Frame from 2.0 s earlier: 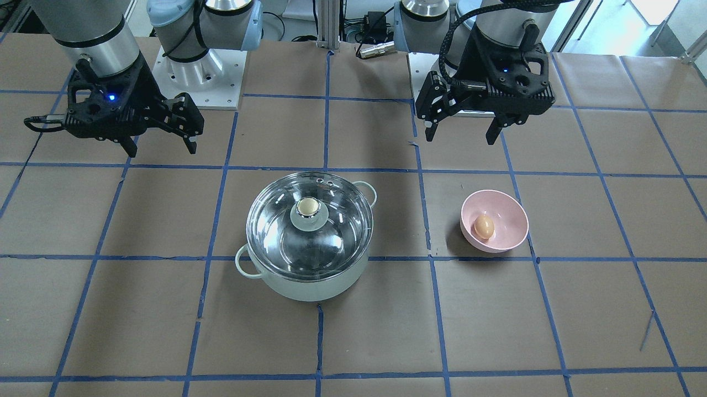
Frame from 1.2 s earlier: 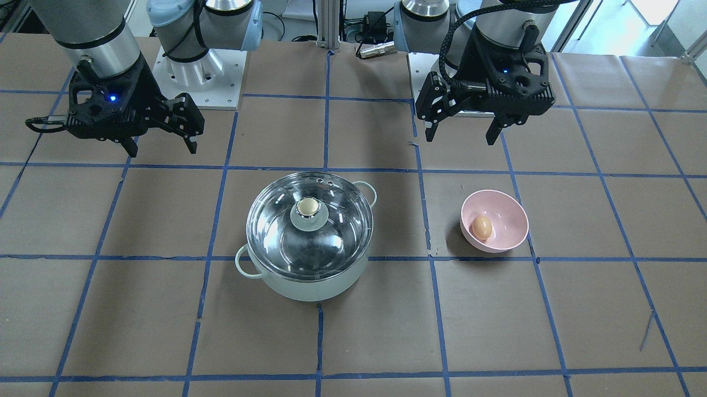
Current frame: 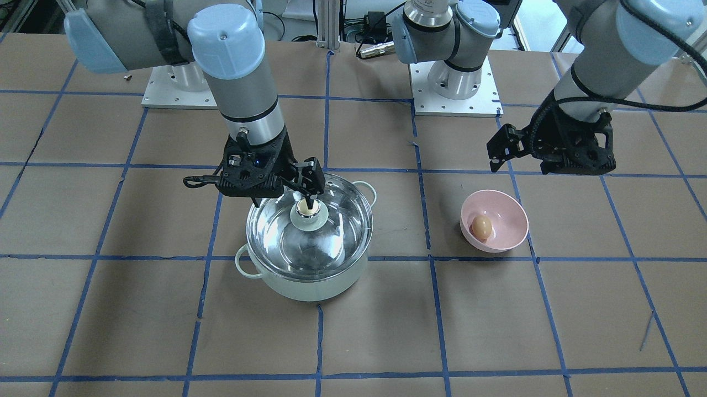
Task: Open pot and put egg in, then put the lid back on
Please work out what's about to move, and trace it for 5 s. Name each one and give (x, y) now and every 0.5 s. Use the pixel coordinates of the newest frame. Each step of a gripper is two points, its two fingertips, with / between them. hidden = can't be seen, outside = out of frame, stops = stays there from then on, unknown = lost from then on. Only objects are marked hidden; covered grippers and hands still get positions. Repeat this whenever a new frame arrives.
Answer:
glass pot lid with knob: (309, 224) (309, 224) (303, 224) (293, 225) (271, 218) (215, 193) (158, 168) (153, 162) stops
robot's left gripper: (539, 171)/(493, 169) (533, 198)/(493, 195) (518, 213)/(481, 211) (520, 217)/(483, 216) (519, 218)/(482, 217) (513, 216)/(475, 217) (512, 218)/(474, 219) (513, 217)/(476, 219) (513, 217)/(476, 219) (512, 217)/(476, 219) (506, 218)/(471, 219)
robot's right gripper: (309, 207)/(262, 205) (324, 211)/(279, 208) (331, 211)/(288, 208) (319, 213)/(295, 212) (272, 207)/(246, 206) (184, 170)/(156, 170) (166, 147)/(138, 148) (164, 144)/(136, 145) stops

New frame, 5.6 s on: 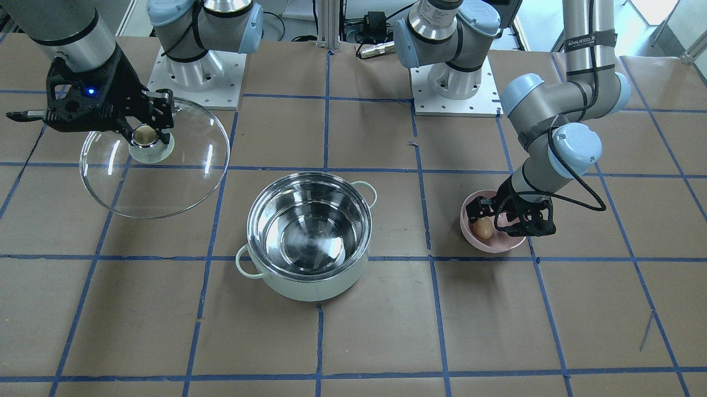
brown egg: (483, 227) (483, 227) (482, 228) (482, 229) (482, 229) (480, 226) (477, 223) (381, 224) (327, 227) (317, 231) (307, 236)
robot's left gripper: (505, 219)/(471, 220) (500, 220)/(467, 221) (493, 223)/(462, 223) (484, 224)/(468, 225) (485, 224)/(468, 225) (495, 226)/(478, 226) (490, 216)/(470, 216) (391, 218)/(368, 215) (320, 225)/(299, 220) (318, 232)/(298, 227) (324, 229)/(288, 219)

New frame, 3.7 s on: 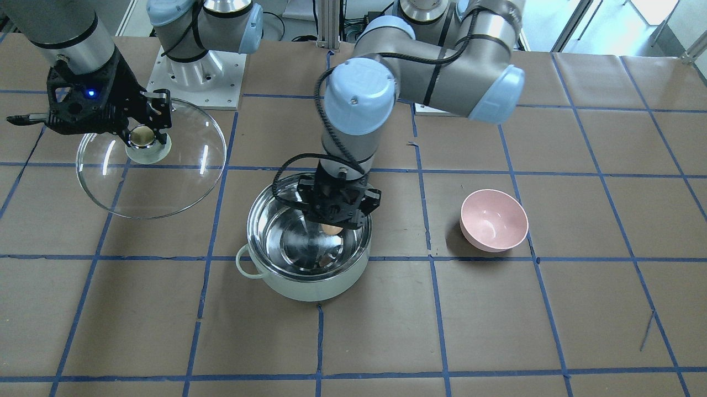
glass pot lid with knob: (151, 158) (150, 158) (149, 158) (154, 161) (208, 177) (262, 193) (304, 207) (309, 213) (313, 218) stops
brown egg: (331, 225) (322, 229) (312, 233) (304, 237) stops
robot's left gripper: (340, 220)/(318, 216) (318, 229)/(298, 224) (318, 231)/(297, 226) (336, 214)/(293, 202) (419, 157)/(368, 149) (481, 135)/(428, 131) (488, 138)/(435, 134) (488, 136)/(435, 132) (494, 134)/(441, 131) stops
robot's right gripper: (163, 141)/(134, 144) (162, 141)/(133, 144) (162, 141)/(133, 144) (160, 142)/(131, 144) (186, 141)/(158, 143) (264, 170)/(237, 171) (320, 187)/(294, 188) (324, 193)/(299, 194) (326, 201)/(301, 202) stops

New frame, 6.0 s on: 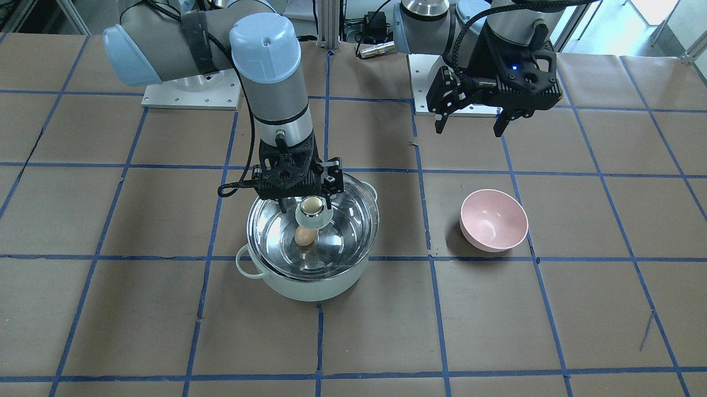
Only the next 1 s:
robot's right gripper: (315, 210)/(272, 214) (229, 191)/(178, 195) (205, 144)/(148, 146)

